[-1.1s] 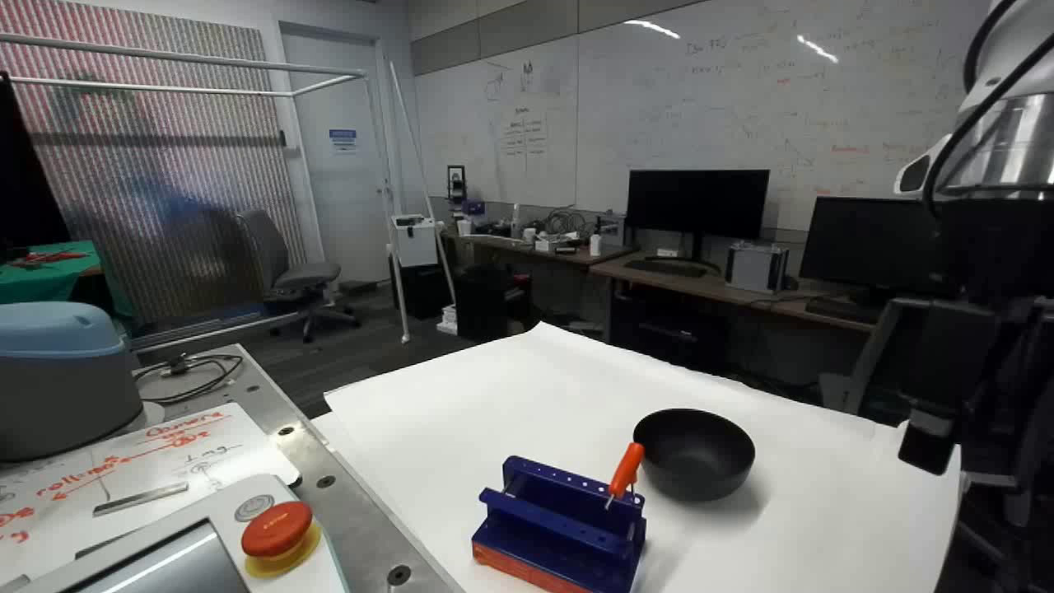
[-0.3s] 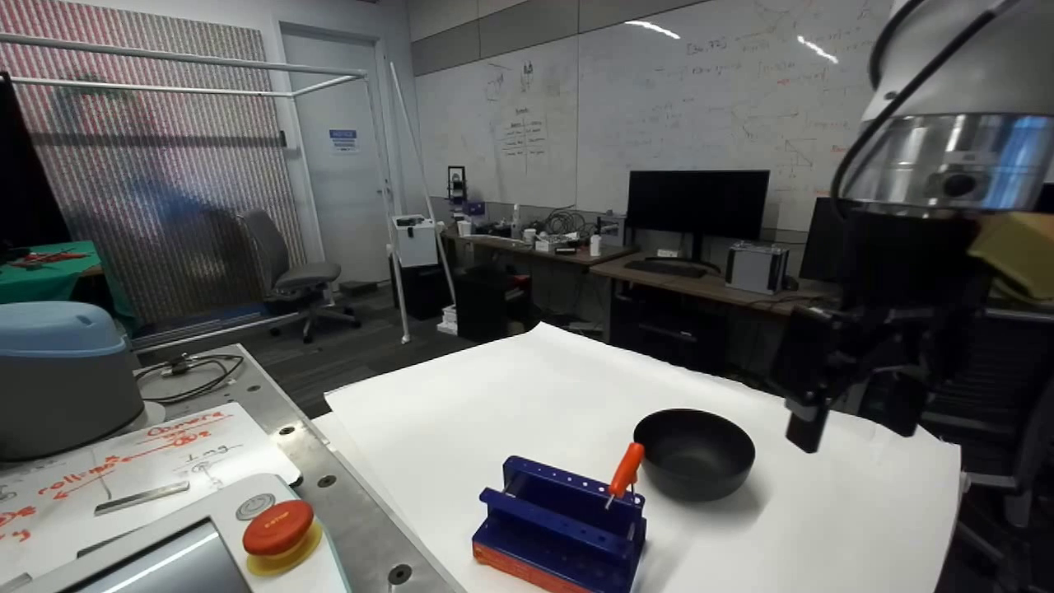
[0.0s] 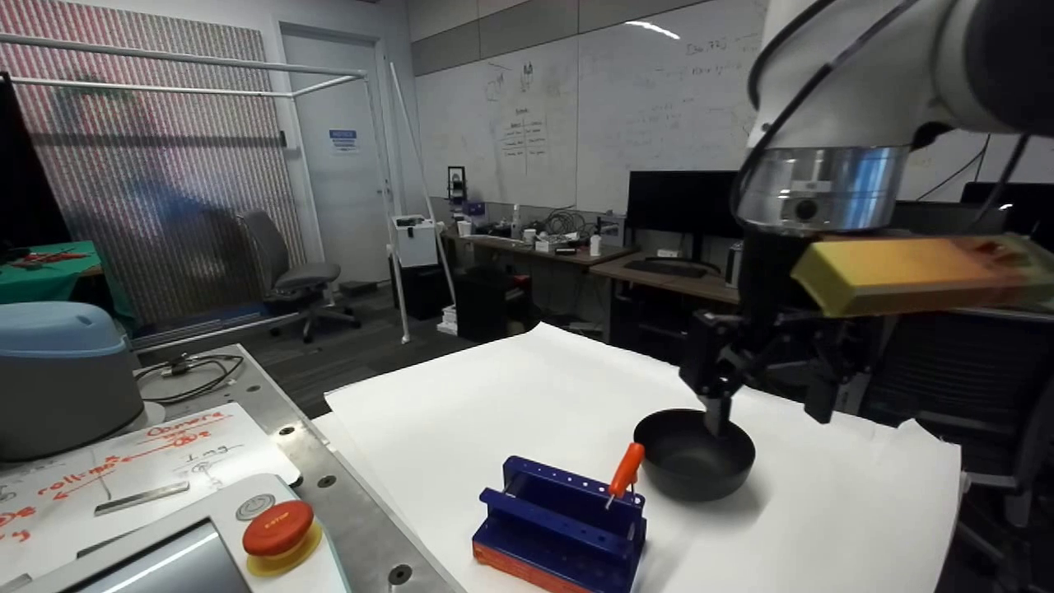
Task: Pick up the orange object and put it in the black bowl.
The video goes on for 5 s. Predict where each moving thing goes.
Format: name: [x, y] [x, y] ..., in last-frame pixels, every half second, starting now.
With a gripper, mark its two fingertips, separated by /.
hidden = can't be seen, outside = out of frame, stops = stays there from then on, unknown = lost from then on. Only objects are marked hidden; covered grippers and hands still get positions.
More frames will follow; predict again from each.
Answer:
orange-handled hex key: [626, 474] [626, 474] [626, 474] [626, 474] [626, 467] [653, 421] [731, 378] [716, 406] [698, 443] [696, 471] [695, 469]
gripper: [814, 416]/[721, 431] [702, 416]/[620, 429] [671, 448]/[595, 461] [649, 468]/[597, 478] [629, 471]/[612, 474] [652, 406]/[635, 411] [735, 370]/[718, 378] [713, 388]/[700, 397] [695, 407]/[680, 417] [694, 405]/[661, 428] [671, 420]/[619, 458]

